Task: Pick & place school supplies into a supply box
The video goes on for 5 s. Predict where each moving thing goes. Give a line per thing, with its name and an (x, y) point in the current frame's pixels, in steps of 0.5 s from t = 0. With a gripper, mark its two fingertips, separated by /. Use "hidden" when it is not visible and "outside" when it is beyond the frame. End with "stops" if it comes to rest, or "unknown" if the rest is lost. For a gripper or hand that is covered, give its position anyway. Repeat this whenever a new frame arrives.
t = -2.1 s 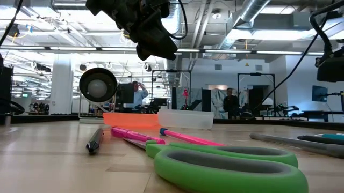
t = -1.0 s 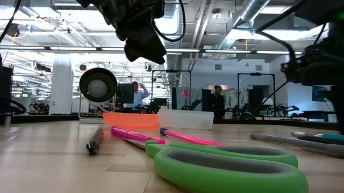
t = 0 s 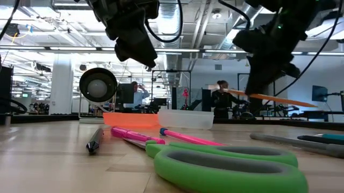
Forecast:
orange pencil: (270, 98) (228, 80) (202, 79) (191, 88) (188, 96) (189, 98) hidden hidden hidden hidden hidden
robot's left gripper: (155, 66)/(156, 59) (149, 68)/(151, 62) (144, 65)/(146, 61) (138, 64)/(140, 60) (133, 64)/(136, 60) (133, 64)/(137, 60) (133, 64)/(137, 60) (129, 62)/(133, 55) (125, 68)/(137, 56) (111, 99)/(120, 94) (113, 95)/(129, 83)
robot's right gripper: (248, 94)/(248, 94) (214, 76)/(214, 76) (195, 72)/(195, 72) (181, 87)/(181, 87) (183, 91)/(183, 91) (184, 92)/(186, 94) (181, 89)/(184, 91) (187, 59)/(188, 62) (234, 37)/(231, 40) (259, 23)/(255, 27) (259, 23)/(255, 27)

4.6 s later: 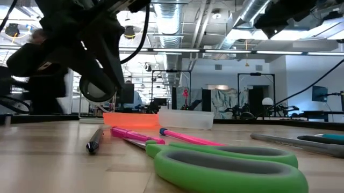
black pen: (95, 140) (95, 140) (95, 140) (96, 141) (95, 141) (83, 141) (65, 141) (45, 139) (45, 139) (49, 137) (51, 137)
robot's left gripper: (115, 95)/(122, 90) (96, 104)/(118, 92) (82, 112)/(110, 102) (91, 112)/(113, 104) (84, 148)/(110, 143) (54, 151)/(75, 153) (47, 149)/(56, 154) (38, 154)/(43, 157) (31, 157)/(43, 161) (50, 155)/(52, 155) (63, 149)/(64, 149)
robot's right gripper: (261, 22)/(257, 26) (258, 21)/(254, 26) (258, 21)/(254, 26) (258, 21)/(254, 26) (260, 24)/(256, 29) (260, 25)/(256, 29) (261, 26)/(257, 30) (262, 29)/(258, 33) (264, 32)/(261, 36) stops

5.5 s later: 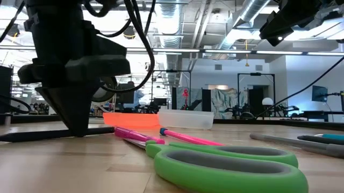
black pen: (58, 134) (70, 116) (136, 87) (176, 82) (188, 88) (187, 97) hidden hidden hidden hidden hidden
robot's left gripper: (79, 136)/(79, 136) (89, 116)/(90, 116) (143, 89)/(143, 89) (183, 80)/(183, 80) (190, 88)/(191, 88) (189, 96)/(190, 96) (186, 96)/(194, 95) (209, 67)/(216, 63) (202, 50)/(204, 45) (197, 23)/(199, 15) (163, 36)/(166, 29)
robot's right gripper: (265, 33)/(261, 37) (265, 33)/(261, 37) (265, 33)/(261, 37) (266, 34)/(262, 38) (266, 34)/(262, 39) (268, 37)/(264, 42) (269, 38)/(265, 42) (259, 34)/(256, 39) (261, 24)/(260, 30) (284, 9)/(281, 17) (340, 58)/(338, 66)

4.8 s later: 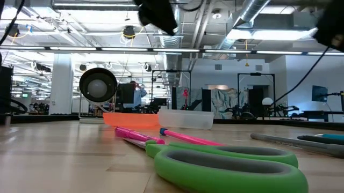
teal pen: (333, 137) (333, 137) (333, 137) (333, 137) (333, 137) (334, 137) (333, 136) (328, 130) (309, 102) (255, 77) (199, 72)
robot's left gripper: (175, 35)/(177, 28) (143, 39)/(145, 32) (136, 38)/(137, 32) (136, 38)/(138, 32) (137, 38)/(139, 32) (137, 38)/(139, 32) (137, 38)/(139, 32) (137, 38)/(139, 32) (136, 39)/(138, 34) stops
robot's right gripper: (318, 30)/(315, 38) outside outside outside outside outside outside outside (312, 110)/(314, 111) (248, 71)/(250, 72) (195, 71)/(196, 72)

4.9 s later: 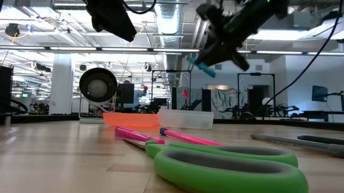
teal pen: (201, 66) (192, 92) (192, 94) hidden hidden hidden hidden hidden hidden hidden hidden
pink pen: (139, 136) (139, 136) (139, 136) (139, 136) (139, 136) (139, 136) (139, 136) (139, 136) (142, 135) (146, 133) (145, 131)
pink pencil with blue eraser: (195, 140) (195, 140) (195, 140) (195, 140) (195, 140) (195, 140) (195, 140) (195, 140) (208, 139) (221, 137) (233, 136)
robot's left gripper: (133, 41)/(136, 36) (133, 38)/(136, 33) (133, 38)/(136, 33) (133, 38)/(137, 33) (129, 35)/(135, 26) (123, 34)/(124, 24) (129, 95)/(120, 95) (137, 117)/(124, 119) (132, 136)/(115, 139) (132, 143)/(125, 145) (127, 143)/(127, 144)
robot's right gripper: (198, 65)/(199, 66) (189, 89)/(191, 90) (188, 91)/(191, 93) (188, 90)/(193, 95) (193, 60)/(196, 65) (228, 54)/(227, 57) (242, 56)/(241, 59) (266, 51)/(265, 55) (299, 45)/(298, 50) (313, 47)/(313, 52) (311, 47)/(310, 52)

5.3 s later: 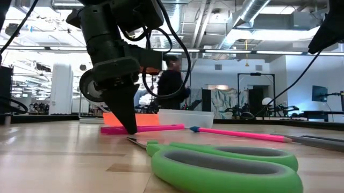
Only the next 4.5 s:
pink pen: (142, 129) (137, 128) (153, 114) (170, 100) (176, 105) (175, 124) stops
robot's left gripper: (123, 143)/(123, 143) (128, 133)/(128, 133) (167, 96)/(168, 95) (177, 97)/(178, 96) (173, 98)/(179, 94) (195, 80)/(199, 71) (170, 95)/(170, 89) (152, 104)/(147, 102) (148, 106)/(143, 105) (148, 107)/(142, 106)
robot's right gripper: (311, 49)/(311, 53) (309, 49)/(308, 52) (305, 48)/(306, 51) (301, 46)/(302, 49) (295, 46)/(297, 49) (281, 38)/(282, 44) (310, 62)/(309, 70) outside outside outside

